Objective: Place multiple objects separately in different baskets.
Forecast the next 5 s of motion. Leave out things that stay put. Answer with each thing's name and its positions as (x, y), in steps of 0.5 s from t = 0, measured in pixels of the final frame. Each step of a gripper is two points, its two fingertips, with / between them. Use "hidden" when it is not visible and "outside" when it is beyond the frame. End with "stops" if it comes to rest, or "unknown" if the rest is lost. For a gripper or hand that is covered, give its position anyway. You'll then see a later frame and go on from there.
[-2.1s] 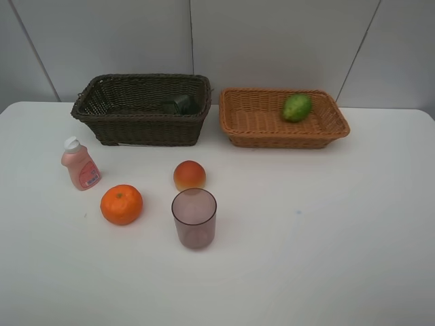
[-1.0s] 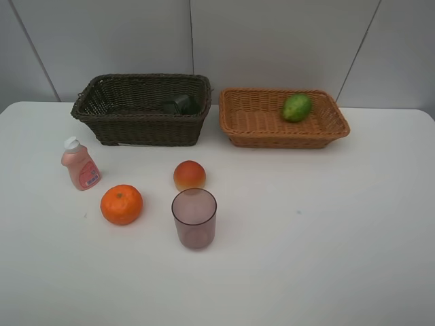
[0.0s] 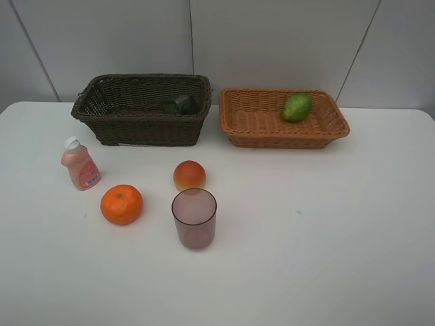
black robot gripper: outside outside outside outside outside outside (2, 150)/(0, 141) (24, 154)/(18, 143) (51, 161)/(44, 148) (67, 159)/(60, 147) (81, 169)/(75, 155)

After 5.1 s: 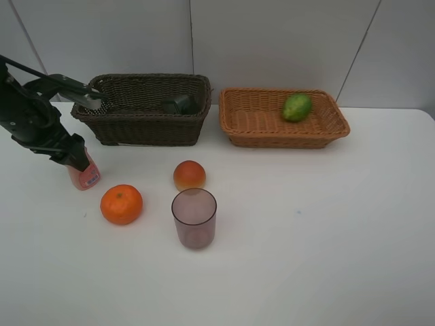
pink bottle with white cap: (81, 165) (81, 165) (81, 165) (81, 165) (81, 167) (81, 168) (81, 168) (78, 153) (69, 118) (79, 85) (91, 74)
black robot gripper: (84, 170)/(77, 156) (91, 171)/(82, 157) (96, 172)/(83, 158) (101, 171)/(82, 159) (99, 171)/(82, 159) (95, 171)/(81, 159) (93, 169)/(81, 158) (91, 155)/(78, 144) (82, 119)/(69, 108) (92, 83)/(78, 74) (102, 71)/(88, 63)

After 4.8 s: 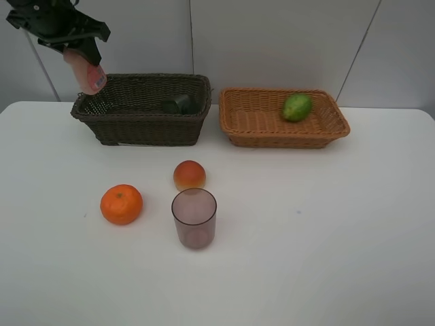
pink bottle with white cap: (84, 67) (97, 80) (107, 89) (114, 94) (122, 98) (117, 97) stops
black robot gripper: (97, 65)/(83, 56) (108, 77)/(94, 70) (116, 85)/(102, 80) (122, 87)/(108, 82) (130, 87)/(111, 82) (132, 86)/(105, 81) (144, 86)/(111, 76) (159, 86)/(121, 69) (182, 94)/(143, 70) (216, 122)/(185, 98) (212, 155)/(187, 129)

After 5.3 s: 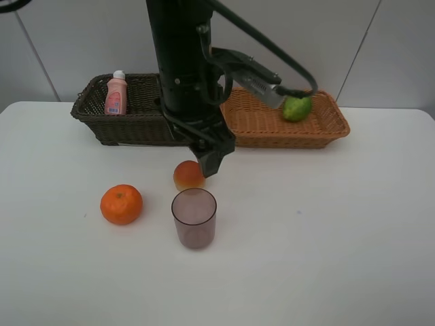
black robot gripper: (208, 177)/(188, 149) (200, 194)/(183, 167) (198, 201)/(182, 174) (196, 208)/(181, 181) (195, 216)/(181, 188) (195, 221)/(182, 192) (198, 222)/(183, 193) (199, 223)/(184, 194) (197, 221)/(184, 194) (201, 218)/(186, 200) (210, 216)/(190, 214)

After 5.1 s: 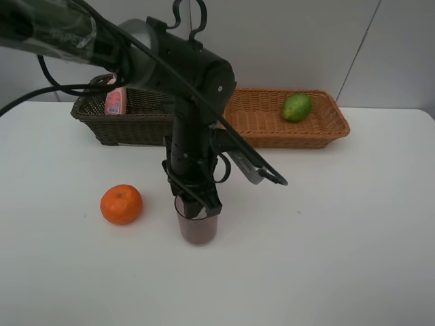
translucent purple cup: (196, 215) (192, 217) (192, 217) (194, 204) (195, 189) (173, 153) (149, 110) (137, 82) (127, 60) (133, 71) (136, 82)
black robot gripper: (211, 216)/(190, 217) (210, 217)/(183, 210) (210, 217)/(182, 210) (212, 202)/(185, 196) (211, 185)/(184, 182) (186, 144)/(161, 148) (157, 98)/(135, 108) (141, 69)/(122, 81) (130, 47)/(112, 61) (138, 59)/(117, 74) (138, 69)/(116, 81)

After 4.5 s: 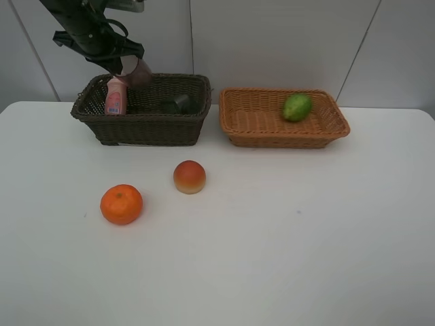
translucent purple cup: (133, 71) (136, 83) (144, 95) (135, 95) stops
black robot gripper: (138, 59)/(117, 74) (138, 70)/(116, 81) (128, 83)/(102, 79) (127, 84)/(101, 80) (130, 84)/(103, 79) (147, 97)/(123, 87) (164, 109)/(143, 94) (184, 119)/(164, 100) (191, 128)/(173, 109) (193, 150)/(178, 129) (195, 170)/(182, 148)

